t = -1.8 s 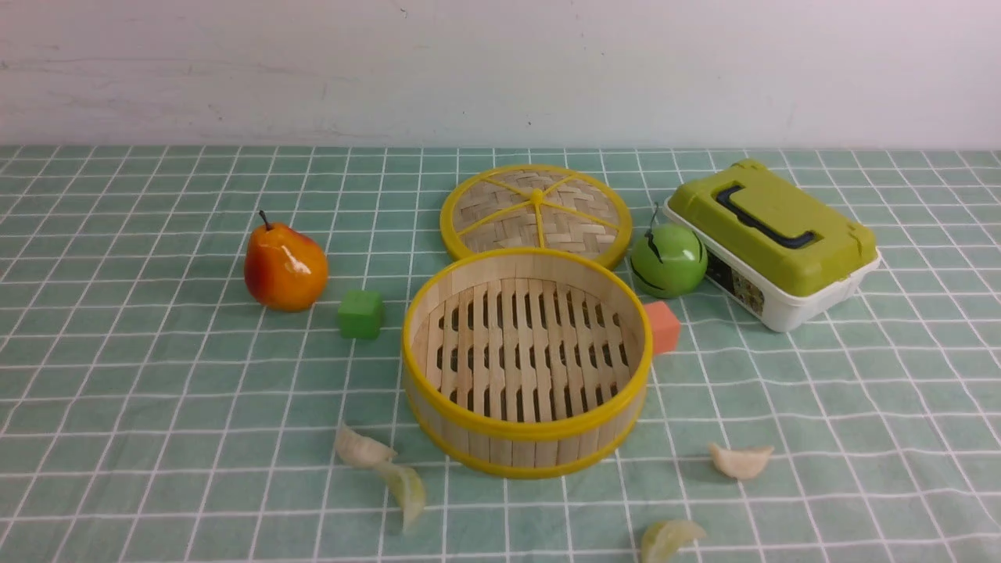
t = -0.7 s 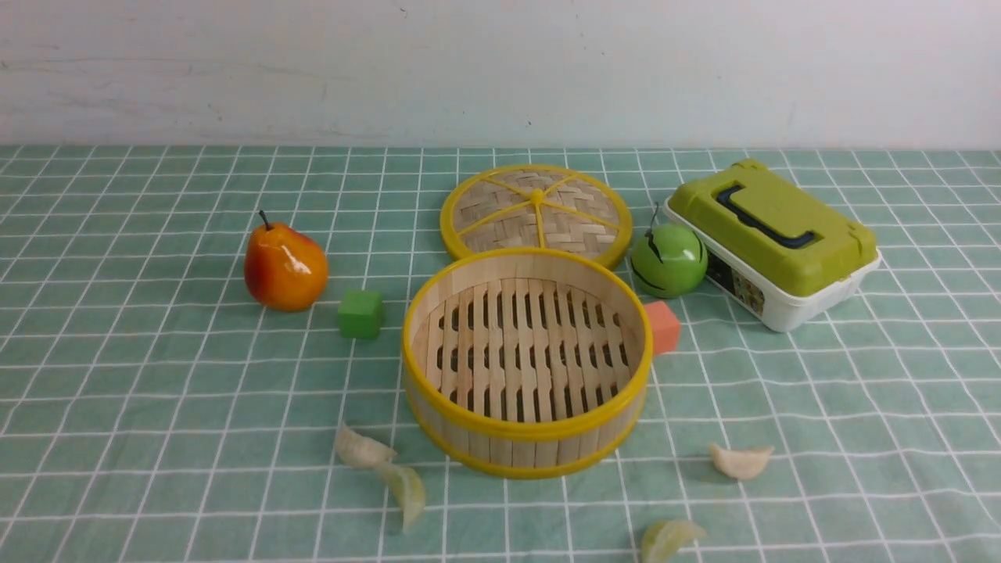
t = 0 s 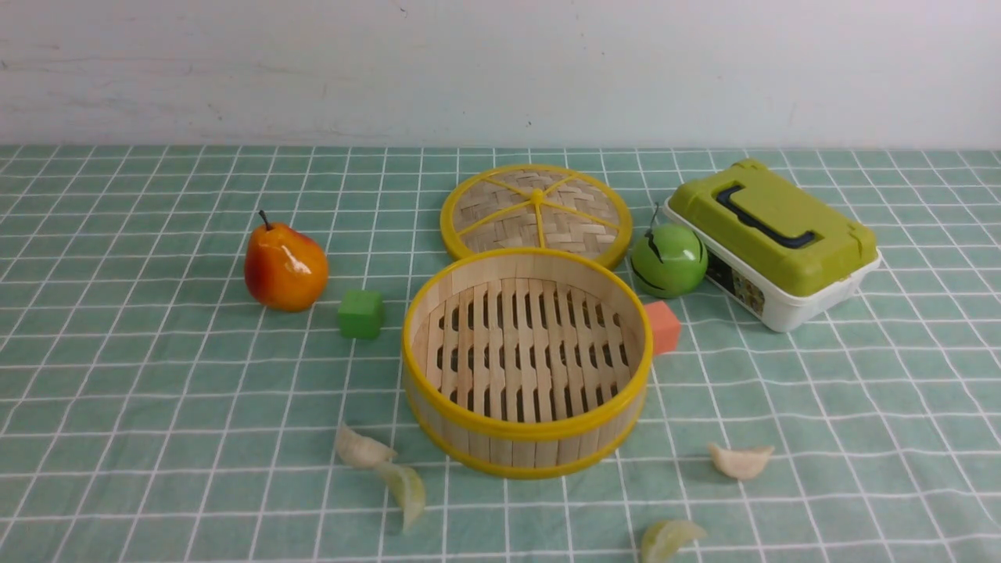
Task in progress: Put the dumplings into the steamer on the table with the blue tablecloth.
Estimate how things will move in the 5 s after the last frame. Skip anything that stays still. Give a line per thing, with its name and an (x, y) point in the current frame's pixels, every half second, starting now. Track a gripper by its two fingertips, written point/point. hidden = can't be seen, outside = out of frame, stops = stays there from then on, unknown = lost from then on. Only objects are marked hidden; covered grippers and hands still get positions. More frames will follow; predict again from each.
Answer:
white dumpling: (363, 449) (363, 449) (363, 449) (363, 449) (363, 449) (363, 449) (364, 451) (361, 455) (402, 301) (544, 308) (578, 322)
robot's left gripper: outside (12, 523)/outside outside (84, 532)/(84, 532) (244, 475)/(284, 476) (324, 461)/(395, 427) (334, 451)/(379, 423) (343, 447)/(362, 437) (362, 278)/(375, 276) (568, 293)/(580, 293) (563, 314)/(585, 314)
robot's right gripper: outside outside outside (884, 458)/(884, 458) (882, 494)/(882, 493) (931, 481)/(932, 480) (940, 517)/(942, 514) (930, 501)/(933, 496) (927, 475)/(931, 470) (937, 492)/(943, 484) (952, 489)/(959, 480)

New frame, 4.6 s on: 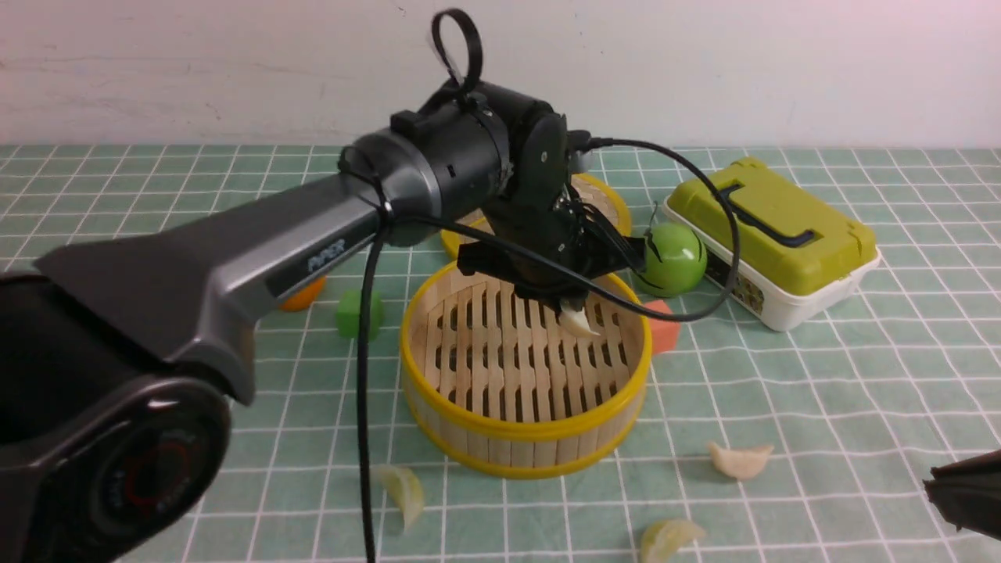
pale green dumpling: (405, 493) (405, 493) (405, 493) (405, 493) (405, 493) (380, 497) (497, 291) (520, 313) (533, 326) stops
robot's left gripper: (571, 302)/(583, 302) (552, 303)/(590, 304) (478, 197)/(547, 204) (347, 471)/(411, 465) (396, 497)/(436, 492) (379, 495)/(402, 494) (488, 288)/(513, 287) (536, 305)/(556, 306) (512, 303)/(558, 306) (387, 124)/(393, 126) (185, 475)/(185, 475)
robot's right gripper: (942, 497)/(948, 489) (950, 483)/(957, 472) (942, 470)/(952, 457) (928, 474)/(938, 461) (928, 478)/(939, 463) (927, 479)/(940, 462) (925, 476)/(939, 457) (924, 481)/(940, 461) (924, 479)/(940, 458) (839, 486)/(841, 484) (718, 561)/(731, 534)

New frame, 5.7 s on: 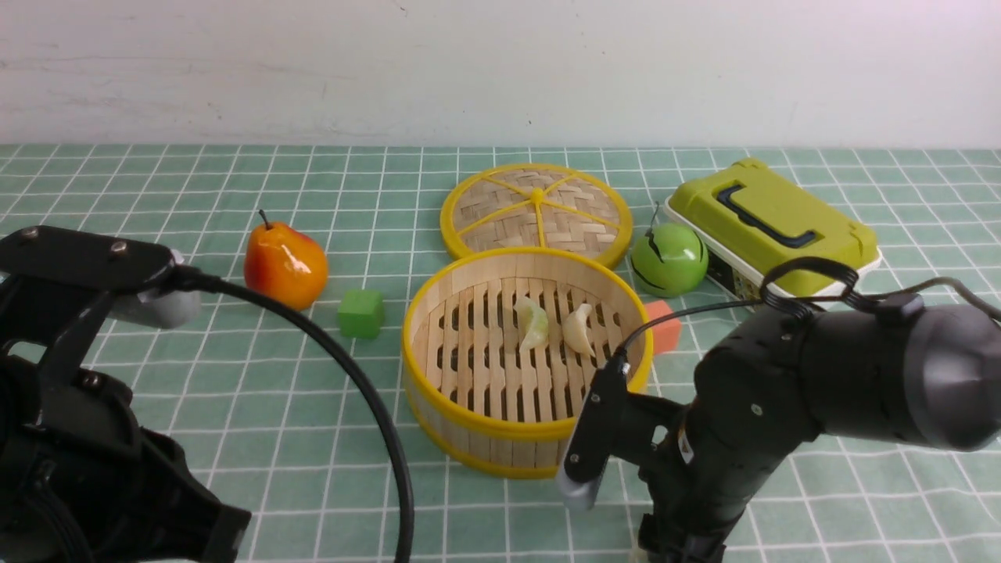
pale green dumpling: (662, 547) (649, 491) (519, 352) hidden (477, 380) stops
white dumpling: hidden (740, 461) (740, 461) (740, 461) (740, 461) (740, 461) (720, 455) (620, 422) (539, 395) stops
robot's left gripper: (195, 515)/(195, 515) (197, 511)/(197, 511) outside outside outside outside outside outside outside outside (37, 560)/outside
robot's right gripper: (657, 561)/(671, 507) (651, 507)/(661, 481) (507, 352)/(527, 337) (476, 392)/(508, 374) (585, 333)/(627, 298) (717, 472)/(739, 426) (725, 461)/(737, 437) (634, 381)/(646, 365) (509, 388)/(530, 371) (549, 230)/(582, 211) (790, 238)/(791, 238)

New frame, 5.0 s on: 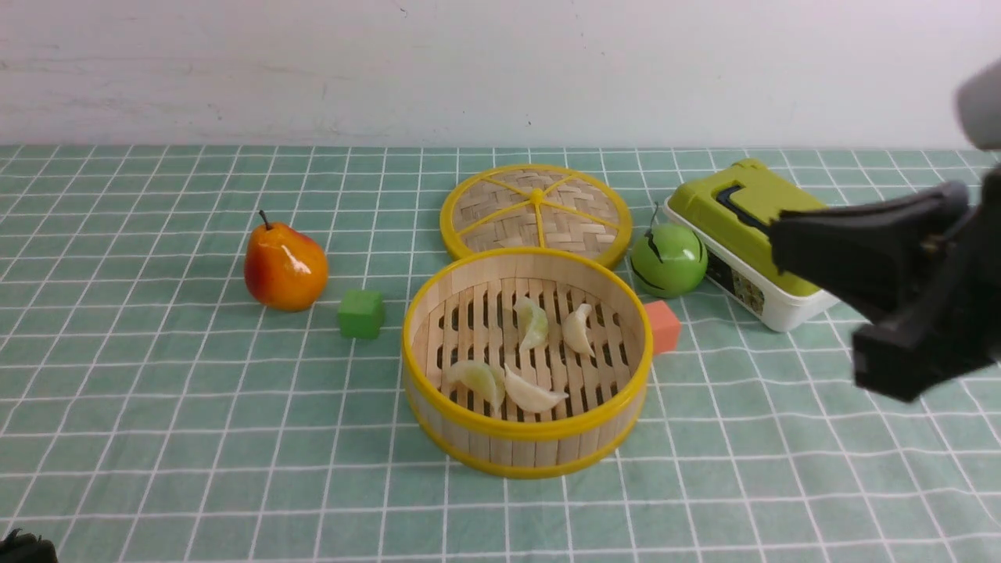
robot's left gripper: (38, 561)/outside (34, 557)/(44, 561) (32, 560)/outside (31, 561)/outside (30, 561)/outside (29, 561)/outside (28, 561)/outside (26, 493)/(26, 493) outside outside outside
robot's right gripper: (779, 235)/(779, 235) (867, 247)/(868, 247) (862, 273)/(865, 272) outside outside outside outside stops

